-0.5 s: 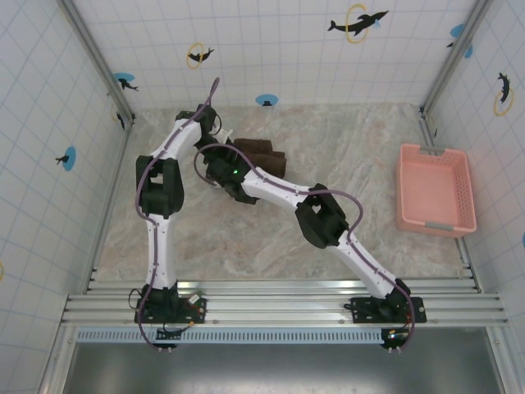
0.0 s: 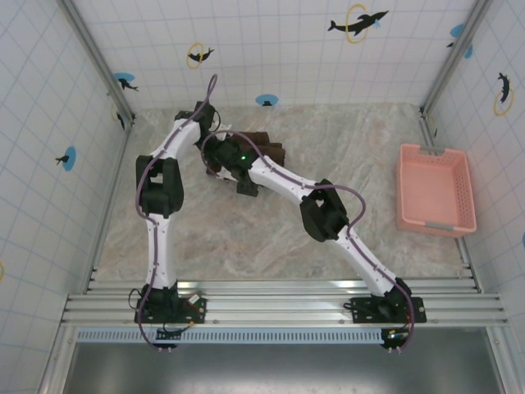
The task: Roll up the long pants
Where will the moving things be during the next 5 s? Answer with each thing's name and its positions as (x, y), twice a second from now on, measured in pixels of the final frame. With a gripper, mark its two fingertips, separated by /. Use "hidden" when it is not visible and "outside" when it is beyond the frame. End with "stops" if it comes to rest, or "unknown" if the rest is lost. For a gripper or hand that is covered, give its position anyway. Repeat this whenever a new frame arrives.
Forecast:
brown long pants: (247, 157) (246, 169) (245, 181) (243, 188) (255, 180) (261, 183) (265, 188) (265, 188) (264, 188) (255, 192) (255, 185)
robot's left gripper: (228, 165)/(243, 163) (227, 161)/(242, 158) (219, 163)/(236, 160) (217, 163)/(235, 160) (206, 155)/(229, 154) (234, 167)/(257, 166) (241, 182)/(264, 180) (243, 183)/(265, 180) (243, 183)/(265, 181) (240, 186)/(262, 184) (239, 176)/(261, 172)
robot's right gripper: (254, 187)/(258, 167) (252, 183)/(253, 180) (246, 196)/(248, 195) (239, 196)/(241, 196) (260, 176)/(261, 177) (262, 189)/(264, 190) (262, 187)/(272, 191) (274, 193)/(292, 194) (264, 194)/(281, 197) (261, 204)/(269, 205) (264, 201)/(267, 202)

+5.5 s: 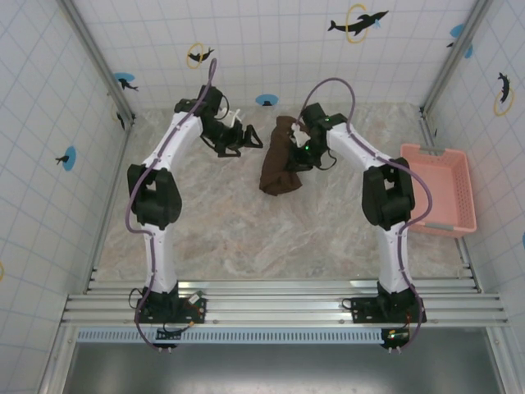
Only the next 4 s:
brown long pants: (281, 158) (342, 119) (418, 122) (450, 166) (447, 192) (435, 184) (428, 183) (422, 181) (416, 180)
pink plastic basket: (436, 190) (436, 190) (436, 190) (436, 190) (436, 190) (436, 190) (430, 189) (424, 188) (418, 187)
robot's left gripper: (241, 155)/(261, 147) (233, 163)/(254, 155) (230, 164)/(250, 155) (229, 172)/(250, 163) (227, 178)/(248, 169) (226, 179)/(247, 170) (222, 180)/(244, 174) (202, 164)/(225, 165) (176, 179)/(202, 185)
robot's right gripper: (286, 170)/(290, 170) (348, 114)/(352, 115) (437, 114)/(442, 115) (442, 171)/(448, 172) (441, 196)/(447, 197) (425, 206)/(430, 207) (404, 205)/(424, 206) (423, 177)/(459, 182) (389, 198)/(421, 204)

